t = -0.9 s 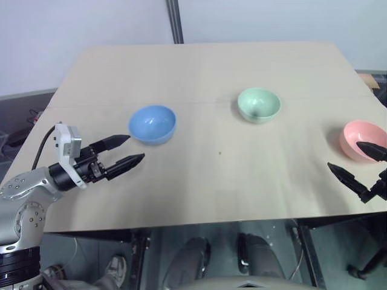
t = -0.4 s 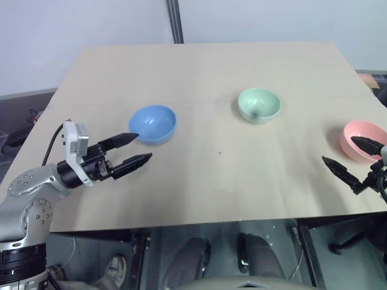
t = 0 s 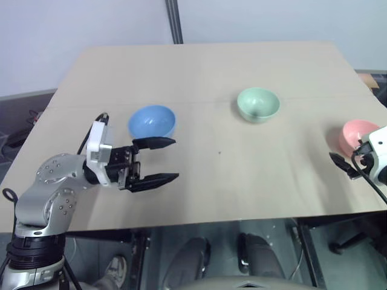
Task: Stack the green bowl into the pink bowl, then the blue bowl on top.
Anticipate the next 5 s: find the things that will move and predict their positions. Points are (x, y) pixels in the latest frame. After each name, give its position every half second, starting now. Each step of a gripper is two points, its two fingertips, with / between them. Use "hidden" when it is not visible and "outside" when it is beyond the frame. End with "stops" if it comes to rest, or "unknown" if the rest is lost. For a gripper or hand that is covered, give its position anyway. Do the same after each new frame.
pink bowl: (364, 140) (373, 138) (261, 141) (250, 137) (244, 137) (244, 137) (244, 137) (245, 137) (247, 137) stops
green bowl: (259, 105) (259, 105) (259, 105) (256, 103) (249, 103) (250, 99) (251, 96) (245, 110) (248, 128) (249, 135) (249, 135)
blue bowl: (152, 124) (152, 124) (152, 124) (148, 124) (141, 126) (141, 126) (141, 126) (142, 126) (145, 125) (144, 124) (184, 109)
left gripper: (176, 141)/(180, 175) (186, 142)/(186, 180) (182, 146)/(186, 181) (182, 145)/(187, 179) (178, 143)/(185, 176) (174, 139)/(182, 170) (170, 135)/(180, 165) (163, 129)/(175, 156) (147, 120)/(166, 144) (148, 128)/(162, 141) (189, 126)/(197, 133)
right gripper: (358, 140)/(329, 153) (354, 141)/(345, 147) (250, 154)/(243, 160) (233, 144)/(225, 166) (269, 98)/(267, 121) (265, 106)/(263, 122) (261, 114)/(259, 123) (250, 127)/(248, 134) (243, 111)/(235, 128) (243, 107)/(231, 127) (264, 106)/(248, 122)

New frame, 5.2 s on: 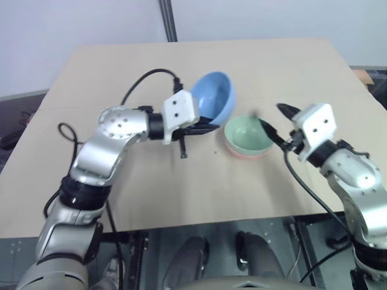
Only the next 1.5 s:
blue bowl: (212, 100) (241, 107) (247, 118) (246, 130)
left gripper: (213, 120)/(220, 126) (234, 124)/(239, 132) (230, 116)/(233, 131) (203, 109)/(208, 134)
right gripper: (276, 105)/(258, 118) (317, 155)/(289, 170) (323, 158)/(290, 176) (311, 146)/(284, 167)

